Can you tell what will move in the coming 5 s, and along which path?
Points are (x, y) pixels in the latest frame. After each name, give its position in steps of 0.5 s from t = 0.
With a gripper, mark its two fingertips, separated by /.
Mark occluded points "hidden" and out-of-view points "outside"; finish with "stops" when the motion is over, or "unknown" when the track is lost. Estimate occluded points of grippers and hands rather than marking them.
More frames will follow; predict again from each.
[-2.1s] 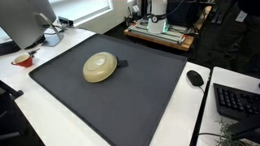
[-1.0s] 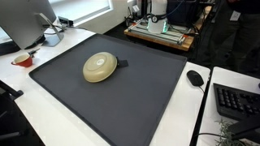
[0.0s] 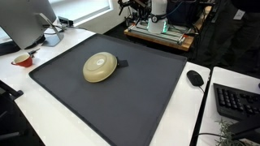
beige bowl: (100, 67) (100, 67) (100, 67) (100, 67) (100, 67) (100, 67) (97, 65) (94, 64) (92, 63) (93, 63) (95, 64)
gripper: (120, 15)/(135, 24) (117, 31)/(129, 42) (118, 50)/(129, 59) (117, 53)/(128, 62) (113, 51)/(123, 61) (110, 53)/(118, 63) (109, 52)/(115, 61) (108, 53)/(110, 56) (103, 50)/(103, 51) (99, 46)/(99, 47) (99, 44)/(102, 52)

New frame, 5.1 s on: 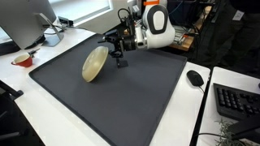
beige bowl: (95, 64) (93, 62) (90, 59) (93, 52) (96, 45) (97, 43) (97, 43) (96, 46) (94, 54) (92, 62) (98, 66)
gripper: (99, 42)/(102, 53) (96, 43)/(98, 49) (94, 41)/(94, 42) (99, 30)/(99, 32) (105, 23)/(105, 25) (105, 23)/(105, 25) (105, 23)/(105, 25) (103, 23)/(103, 25) (101, 39)/(101, 40) (100, 45)/(100, 46) (101, 44)/(101, 51)

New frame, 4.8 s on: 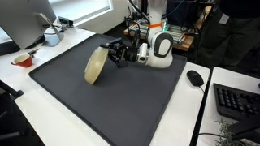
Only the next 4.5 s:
beige bowl: (96, 65) (101, 67) (102, 69) (103, 70) (103, 71) (104, 71) (104, 71) (104, 71) (107, 70) (107, 70)
gripper: (101, 46)/(100, 49) (103, 44)/(103, 56) (107, 50)/(107, 63) (108, 55)/(110, 67) (108, 58)/(112, 69) (108, 59)/(112, 69) (108, 61)/(112, 70) (108, 62)/(115, 70) (120, 59)/(130, 65) (132, 26)/(142, 42)

